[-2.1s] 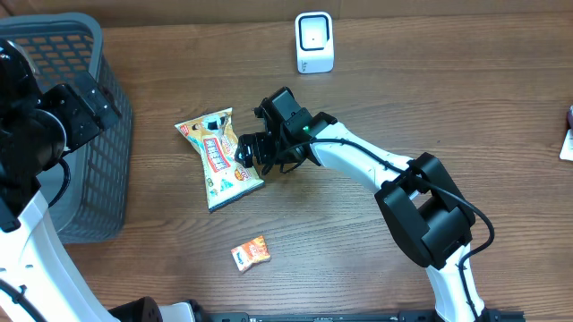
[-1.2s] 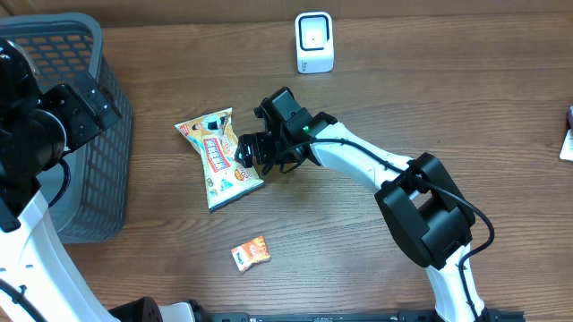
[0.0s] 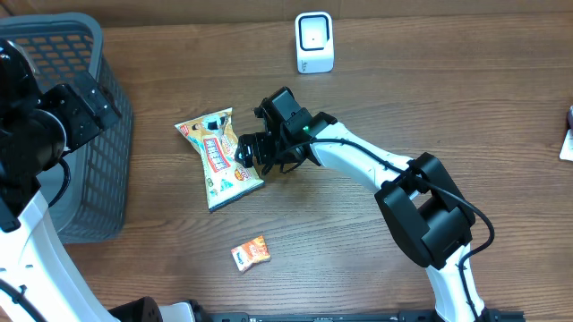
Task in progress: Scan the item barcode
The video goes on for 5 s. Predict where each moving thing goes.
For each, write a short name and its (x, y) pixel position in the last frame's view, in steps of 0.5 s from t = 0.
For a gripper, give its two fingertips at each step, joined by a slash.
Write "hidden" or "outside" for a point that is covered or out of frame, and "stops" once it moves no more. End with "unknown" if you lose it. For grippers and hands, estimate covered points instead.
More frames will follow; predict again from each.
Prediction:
yellow snack bag: (219, 159) (219, 159) (218, 159) (217, 157) (216, 159) (206, 164) (204, 165) (204, 165) (204, 165) (204, 165) (209, 164)
robot's left gripper: (51, 136)/(106, 99) (51, 136)/(106, 99) (51, 136)/(106, 99) (51, 136)/(106, 99) (51, 136)/(106, 99) (51, 136)/(106, 99) (51, 136)/(106, 99) (51, 136)/(106, 99) (157, 138)/(182, 127) (186, 172)/(205, 164) (200, 171)/(209, 167)
robot's right gripper: (237, 158)/(271, 155) (233, 165)/(266, 165) (225, 183)/(257, 179) (226, 161)/(258, 162) (251, 144)/(284, 144) (220, 180)/(241, 172) (248, 167)/(260, 166) (232, 150)/(265, 148) (279, 123)/(309, 137) (318, 93)/(353, 107) (320, 98)/(356, 110)

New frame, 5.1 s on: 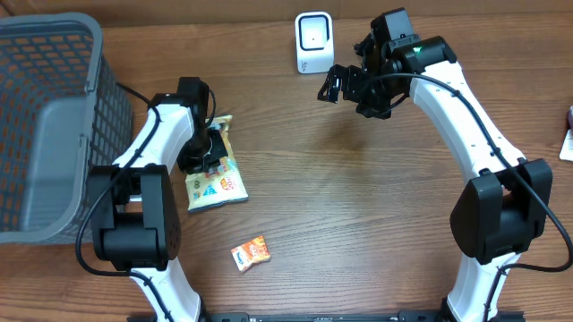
yellow snack bag: (210, 164) (259, 167) (261, 168) (261, 168) (257, 170) (272, 154) (300, 117) (317, 37) (318, 34) (384, 38) (510, 81)
robot's left gripper: (209, 170)/(212, 169) (258, 172)/(261, 171) (216, 145)/(234, 140) (230, 170)/(238, 166) (230, 172)/(234, 170) (227, 174)/(231, 171) (204, 146)/(240, 130) (203, 144)/(241, 126) stops
robot's right gripper: (320, 98)/(356, 110) (319, 103)/(355, 114) (289, 133)/(323, 144) (266, 161)/(300, 170) (258, 164)/(284, 173) (269, 175)/(269, 175) (323, 101)/(323, 101) (337, 31)/(337, 31) (326, 39)/(326, 39) (378, 39)/(378, 39) outside

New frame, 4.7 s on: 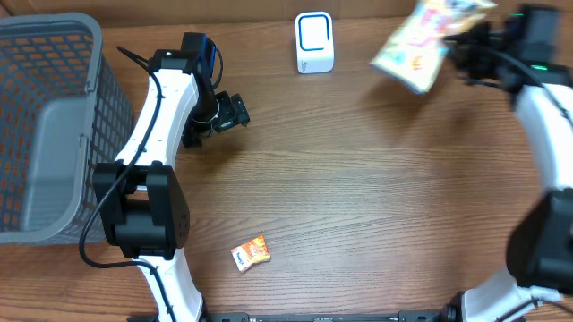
yellow snack bag: (429, 38) (565, 110) (567, 94) (567, 82) (563, 74) stops
small orange tissue pack: (251, 253) (251, 253) (251, 253) (251, 253) (251, 253) (251, 253) (251, 253) (251, 254) (269, 222) (288, 187) (286, 193)
robot's left gripper: (203, 143)/(241, 126) (203, 143)/(241, 126) (203, 143)/(241, 125) (203, 143)/(241, 126) (221, 159)/(259, 141) (176, 158)/(223, 136) (137, 169)/(182, 137) (136, 170)/(181, 138) (140, 172)/(185, 140) (187, 172)/(225, 152) (228, 173)/(228, 173)
robot's right gripper: (446, 42)/(446, 42) outside outside outside outside (373, 129)/(400, 143) (255, 245)/(278, 243) (254, 258)/(272, 258) (283, 222)/(283, 222) (298, 200)/(313, 209) (309, 166)/(309, 166)

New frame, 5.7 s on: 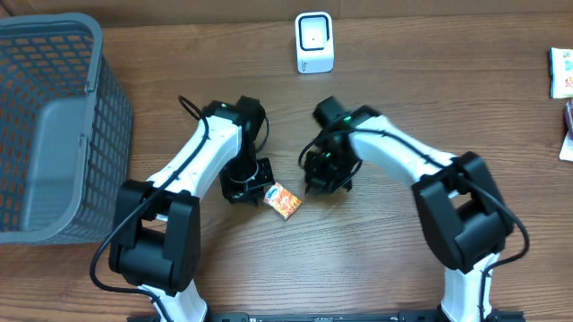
small orange tissue pack: (283, 200) (288, 194) (288, 194) (288, 194) (285, 193) (294, 190) (294, 170) (301, 169) (320, 186) (323, 190) (323, 190)
robot's left gripper: (259, 204)/(259, 204) (271, 201)/(271, 201) (256, 166)/(257, 165) (199, 170)/(236, 149) (190, 174)/(225, 149) stops
robot's right gripper: (307, 194)/(308, 194) (306, 187)/(308, 188) (296, 187)/(313, 192) (277, 198)/(298, 191) (276, 200)/(294, 191) (284, 198)/(292, 195) (301, 170)/(301, 170) (290, 170)/(290, 171) (338, 183)/(343, 187) (342, 172)/(358, 177) (324, 192)/(332, 192)

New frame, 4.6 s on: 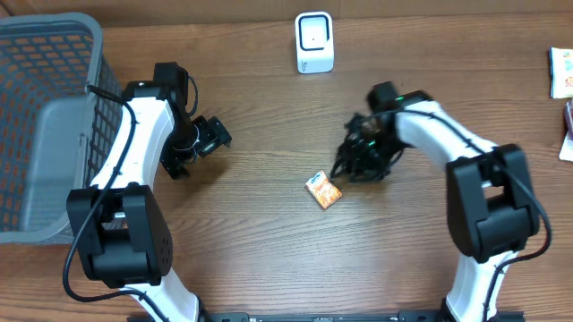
small orange tissue pack: (323, 190) (323, 191) (313, 140) (326, 104) (347, 102) hidden hidden hidden hidden hidden hidden
robot's right gripper: (331, 179)/(348, 182) (328, 192)/(329, 192) (322, 127)/(322, 127) (331, 118)/(331, 118) (367, 67)/(367, 67) (347, 5)/(347, 5) (334, 19)/(334, 19) (324, 30)/(324, 30) (364, 10)/(364, 10) (558, 55)/(558, 55) outside

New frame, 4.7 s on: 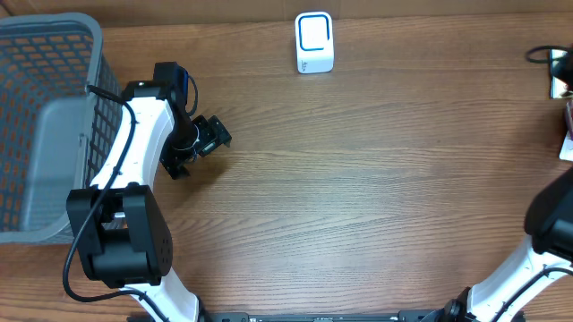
robot's right gripper: outside outside outside (554, 93)/outside (476, 148)/(518, 182) (467, 132)/(513, 157) (425, 163)/(472, 153) (418, 178)/(465, 163) (426, 179)/(473, 169) (426, 181)/(471, 179) (427, 181)/(473, 179)

